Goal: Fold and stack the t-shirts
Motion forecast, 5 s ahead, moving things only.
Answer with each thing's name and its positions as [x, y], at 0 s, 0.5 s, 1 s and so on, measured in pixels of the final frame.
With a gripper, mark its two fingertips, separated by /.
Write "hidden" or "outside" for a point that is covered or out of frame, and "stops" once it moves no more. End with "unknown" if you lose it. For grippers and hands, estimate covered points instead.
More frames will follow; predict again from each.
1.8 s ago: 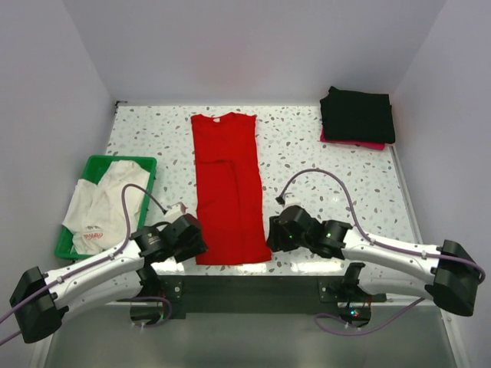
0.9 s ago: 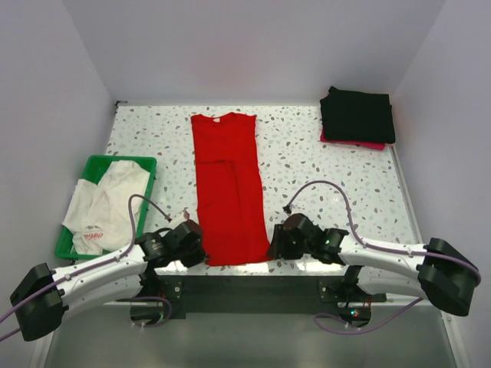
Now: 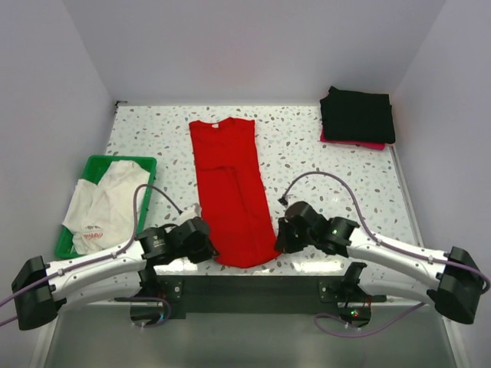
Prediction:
red t-shirt: [232, 192] [227, 173] [228, 166] [227, 164] [227, 163] [227, 163] [227, 163] [227, 164] [228, 166] [231, 175] [234, 185]
robot's left gripper: [217, 254]/[217, 254] [209, 207]/[210, 207] [207, 176]/[207, 176] [204, 170]/[204, 170] [197, 170]/[206, 163] [193, 186]/[202, 179] [198, 201]/[207, 195] [205, 200]/[205, 199] [204, 199]/[204, 199] [206, 224]/[206, 224] [205, 229]/[205, 229]
robot's right gripper: [276, 248]/[276, 248] [252, 193]/[252, 193] [250, 162]/[250, 162] [250, 155]/[250, 155] [247, 152]/[257, 153] [261, 174]/[274, 174] [255, 188]/[267, 188] [259, 193]/[263, 193] [265, 194]/[265, 194] [271, 218]/[271, 218] [269, 227]/[269, 227]

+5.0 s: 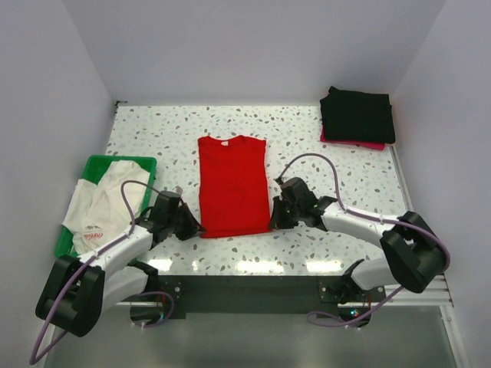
red t-shirt: [234, 186] [235, 188] [235, 189] [236, 188] [236, 188] [236, 188] [236, 188] [236, 188] [238, 191] [242, 196] [248, 196]
robot's left gripper: [205, 231]/[205, 231] [204, 223]/[209, 221] [223, 190]/[223, 190] [217, 192]/[217, 192] [211, 180]/[214, 178] [200, 220]/[207, 217] [203, 237]/[210, 234] [204, 237]/[210, 234] [211, 238]/[211, 238] [214, 246]/[214, 246] [217, 230]/[217, 230]
robot's right gripper: [269, 226]/[269, 226] [273, 223]/[279, 223] [245, 183]/[249, 183] [256, 181]/[259, 182] [264, 177]/[271, 179] [272, 218]/[280, 220] [272, 225]/[280, 228] [270, 226]/[277, 229] [272, 228]/[272, 228] [281, 236]/[281, 236] [287, 231]/[287, 231]

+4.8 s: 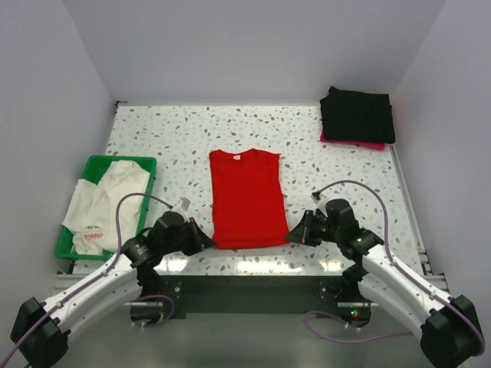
red t-shirt: [248, 200] [247, 189] [247, 177] [244, 163] [244, 163] [244, 163] [244, 163] [256, 153] [273, 141] [294, 126] [316, 112]
robot's left gripper: [214, 243]/[214, 243] [222, 206]/[222, 206] [218, 160]/[218, 160] [213, 141]/[218, 137] [204, 144]/[212, 138] [208, 157]/[216, 151] [204, 160]/[213, 156] [197, 179]/[206, 177] [194, 190]/[204, 189] [195, 193]/[204, 192] [195, 194]/[204, 193]
robot's right gripper: [286, 238]/[286, 238] [285, 209]/[285, 209] [269, 159]/[269, 159] [270, 138]/[278, 143] [274, 143]/[289, 149] [265, 157]/[280, 161] [264, 157]/[270, 158] [277, 152]/[277, 152] [309, 118]/[309, 118] [336, 98]/[336, 98] [338, 90]/[338, 90]

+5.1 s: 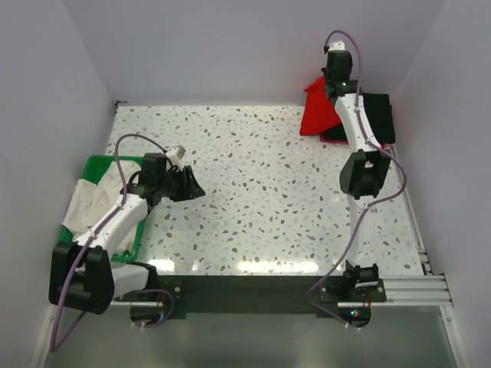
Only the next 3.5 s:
red t-shirt: [322, 108] [332, 103] [339, 99] [346, 100] [349, 107] [351, 113] stops
robot's right gripper: [341, 85]/[341, 85] [348, 75]/[348, 75] [363, 78]/[363, 78] [378, 81]/[378, 81] [365, 89]/[391, 89] [354, 90]/[380, 95] [289, 157]/[314, 157] [286, 189]/[310, 190]

